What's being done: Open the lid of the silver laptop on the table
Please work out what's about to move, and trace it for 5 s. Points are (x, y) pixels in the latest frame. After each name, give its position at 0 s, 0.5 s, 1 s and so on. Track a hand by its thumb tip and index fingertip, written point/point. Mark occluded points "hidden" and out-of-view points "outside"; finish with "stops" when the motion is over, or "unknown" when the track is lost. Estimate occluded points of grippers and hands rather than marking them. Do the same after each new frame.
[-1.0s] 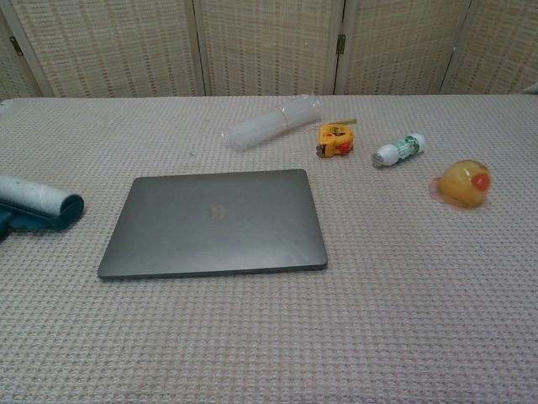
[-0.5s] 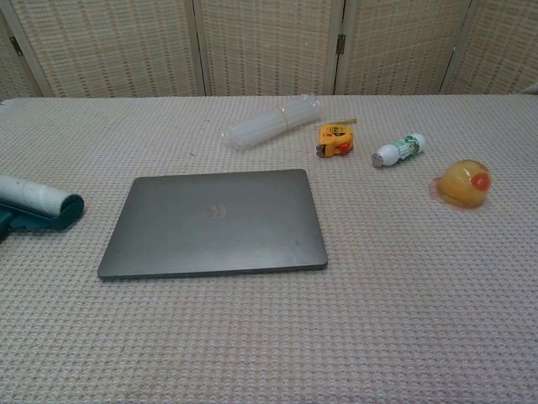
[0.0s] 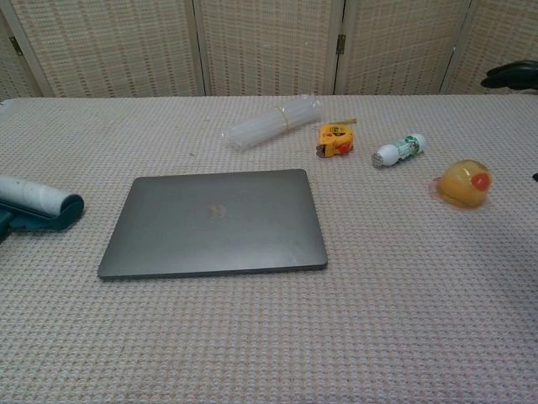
silver laptop: (216, 223) (216, 223) (216, 223) (216, 223) (215, 222) (216, 218) (216, 214) (214, 207) (211, 199) (210, 195) (210, 193)
left robot hand: outside outside outside outside outside outside outside outside outside (61, 282)/(119, 205) (100, 268)/(150, 219)
right robot hand: (534, 177)/(483, 84) (348, 248)/(285, 177) (245, 268)/(189, 211) (211, 277)/(157, 226) (201, 278)/(148, 229) (202, 271)/(150, 223) (203, 265)/(153, 218) (198, 247)/(151, 211) (187, 216)/(140, 181) (183, 196)/(137, 158) (184, 189)/(138, 150)

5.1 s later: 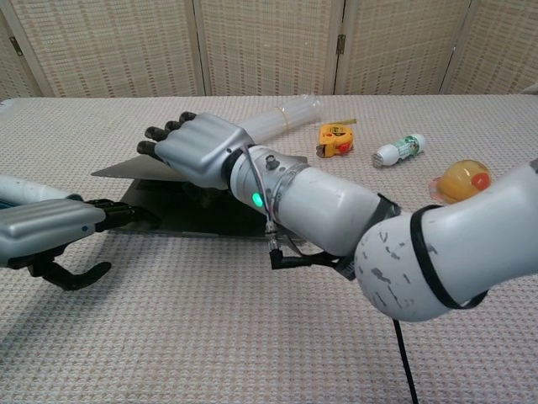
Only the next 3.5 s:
silver laptop: (210, 193) (211, 192) (210, 188) (212, 169) (215, 147) (218, 139) stops
left robot hand: (109, 265)/(158, 222) (110, 258)/(157, 227) (108, 255)/(156, 226) (107, 255)/(155, 226) (105, 255)/(152, 226) (101, 256)/(149, 226) (98, 256)/(146, 225) (83, 229)/(134, 197)
right robot hand: (185, 188)/(139, 150) (186, 190)/(142, 151) (203, 178)/(163, 141) (234, 123)/(196, 85) (265, 74)/(233, 37) (282, 52)/(257, 16) (301, 44)/(279, 8) (326, 34)/(309, 1)

